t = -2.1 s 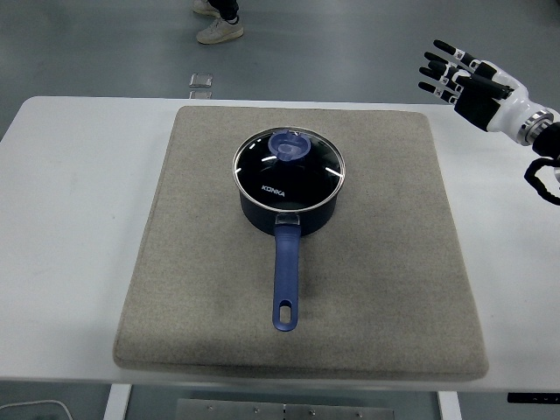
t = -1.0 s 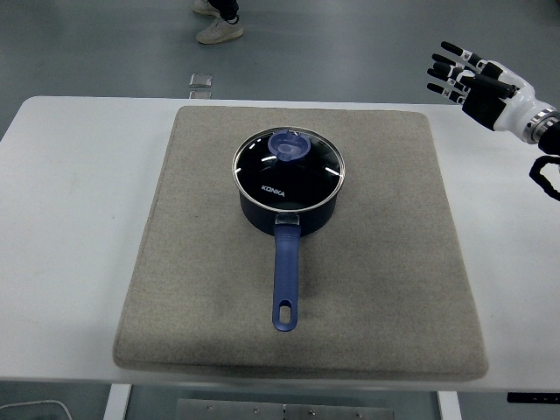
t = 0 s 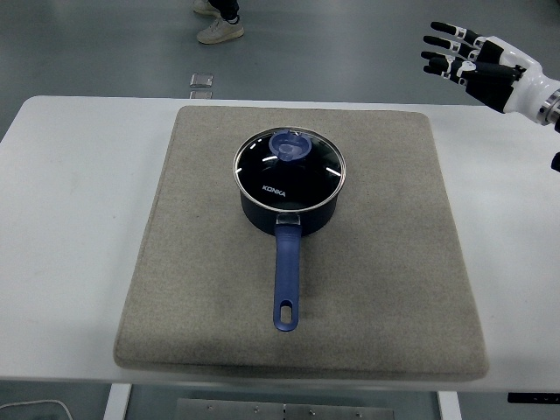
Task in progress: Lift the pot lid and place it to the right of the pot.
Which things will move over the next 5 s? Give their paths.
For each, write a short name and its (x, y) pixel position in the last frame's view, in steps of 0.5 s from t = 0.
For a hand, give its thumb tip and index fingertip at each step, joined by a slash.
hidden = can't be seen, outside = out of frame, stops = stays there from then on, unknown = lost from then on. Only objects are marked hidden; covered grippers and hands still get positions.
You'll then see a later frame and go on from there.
glass lid with blue knob: (289, 168) (289, 168) (289, 168) (289, 168) (289, 168) (289, 168) (288, 168) (288, 167) (290, 169) (296, 158) (337, 139)
black and white robot hand: (430, 61)/(431, 24) (408, 74)/(398, 25) (373, 108)/(343, 49) (331, 146)/(287, 95) (312, 165)/(265, 120) (305, 166)/(261, 126) (305, 160)/(265, 129) (301, 162)/(264, 132) (303, 163)/(267, 138) (305, 152)/(270, 129) (343, 134)/(311, 106)

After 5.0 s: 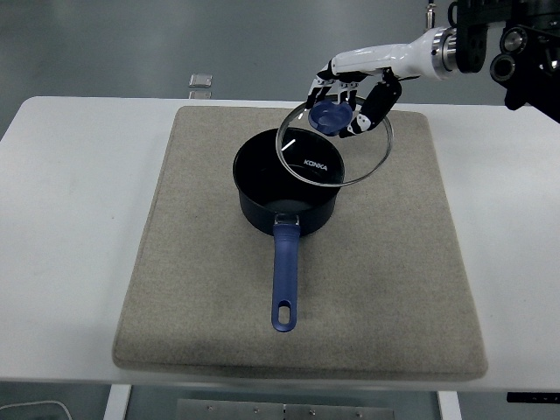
glass lid with blue knob: (334, 140) (395, 124) (412, 151) (414, 162) (409, 175) (406, 181) stops
black and white robot hand: (340, 135)/(308, 107) (402, 118)/(372, 86) (420, 145)/(395, 113) (421, 158)/(400, 127) (415, 172)/(395, 142) (413, 178)/(394, 148) (416, 187)/(392, 143) (416, 148)/(397, 95) (408, 76)/(403, 18) (399, 52)/(405, 9) (405, 59)/(417, 32)

